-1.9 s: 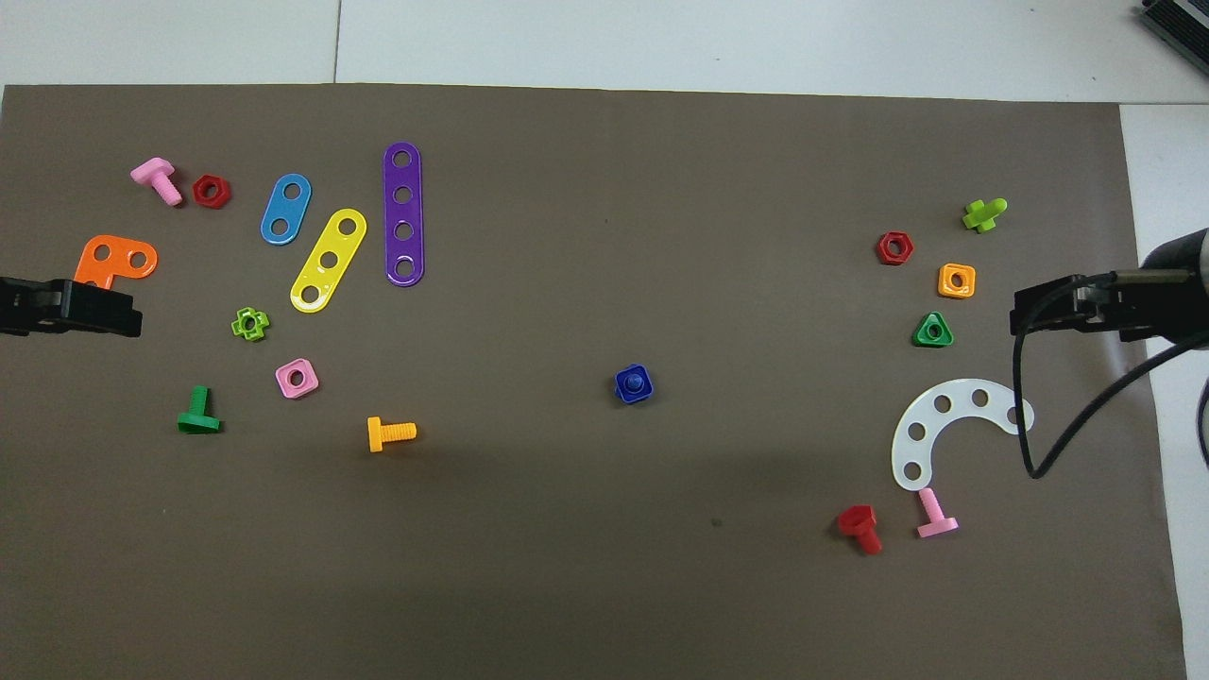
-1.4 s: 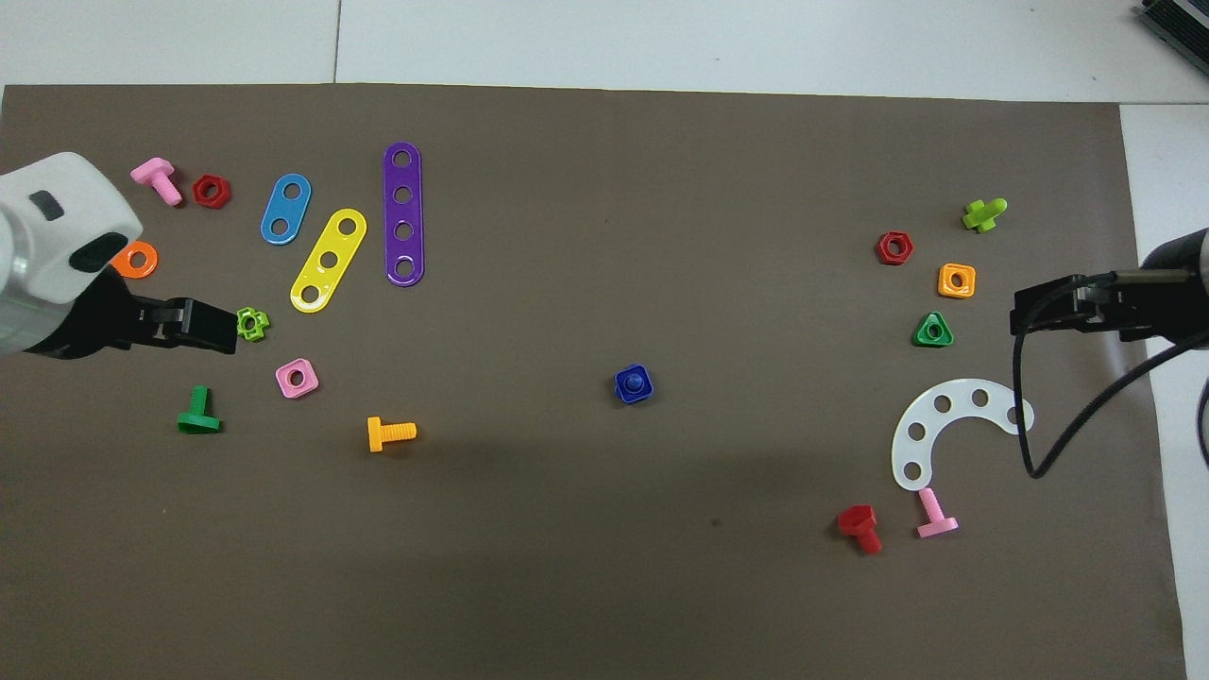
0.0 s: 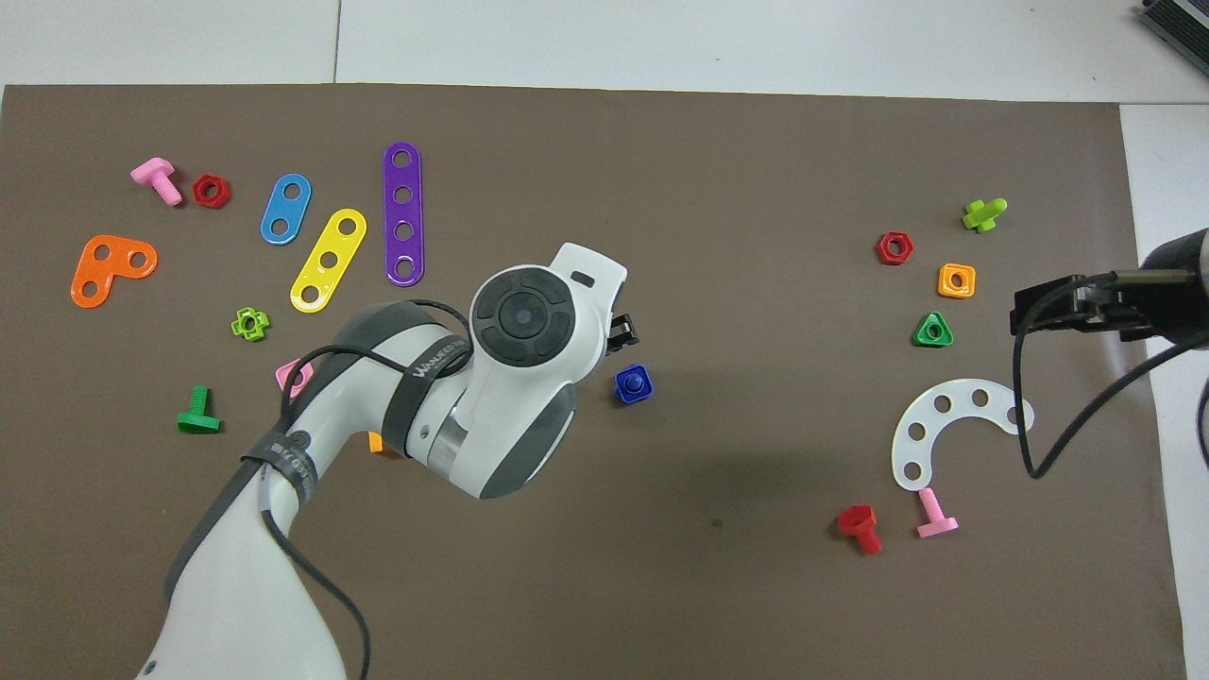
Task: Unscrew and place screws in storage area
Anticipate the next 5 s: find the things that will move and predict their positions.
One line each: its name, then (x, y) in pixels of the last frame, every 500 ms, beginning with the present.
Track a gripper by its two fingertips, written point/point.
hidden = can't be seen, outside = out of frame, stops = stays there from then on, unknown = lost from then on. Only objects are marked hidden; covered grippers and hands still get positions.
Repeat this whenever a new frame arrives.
blue square nut: (635, 383) (635, 383) hidden hidden hidden hidden (633, 377) (595, 341) (497, 307) (411, 319) (391, 336)
robot's left gripper: (607, 339)/(544, 362) (654, 348)/(594, 366) (655, 353)/(602, 369) (651, 357)/(602, 371) (642, 363)/(606, 373) (639, 363)/(608, 372) (640, 353)/(610, 367) (597, 312)/(567, 331) (502, 283)/(469, 295) (405, 296)/(372, 297) (406, 318)/(368, 317)
robot's right gripper: (1120, 330)/(1017, 324) (1120, 330)/(1017, 324) (1120, 330)/(1017, 324) (1120, 330)/(1017, 324) (1120, 330)/(1017, 324) (1120, 330)/(1017, 324) (1120, 330)/(1017, 324) (1118, 331)/(1015, 325) (1057, 341)/(962, 340) (948, 356)/(864, 363) (748, 358)/(677, 358)

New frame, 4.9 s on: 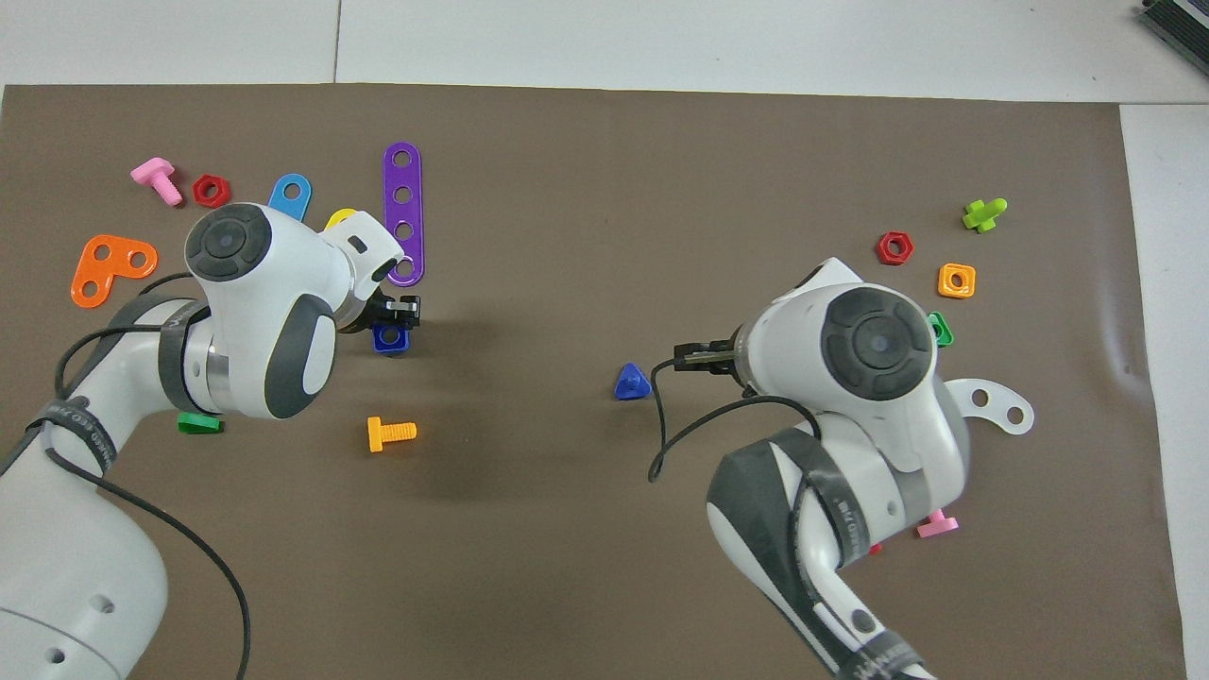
blue triangular-head screw: (631, 383) hidden hidden hidden hidden (789, 340) (847, 338) (854, 349) stops
robot's left gripper: (404, 317)/(372, 317) (391, 309)/(324, 306) (239, 351)/(158, 349) (113, 321)/(13, 322) (76, 296)/outside (81, 300)/outside (81, 301)/outside (85, 302)/outside (83, 302)/outside stops
robot's right gripper: (774, 357)/(700, 358) (683, 364)/(621, 362) (661, 378)/(608, 380) (644, 377)/(631, 377) (721, 353)/(707, 354) (805, 333)/(791, 335) (859, 334)/(845, 335) (883, 335)/(840, 337) (1008, 317)/(923, 314) (1086, 285)/(986, 275) (1128, 313)/(1018, 300)

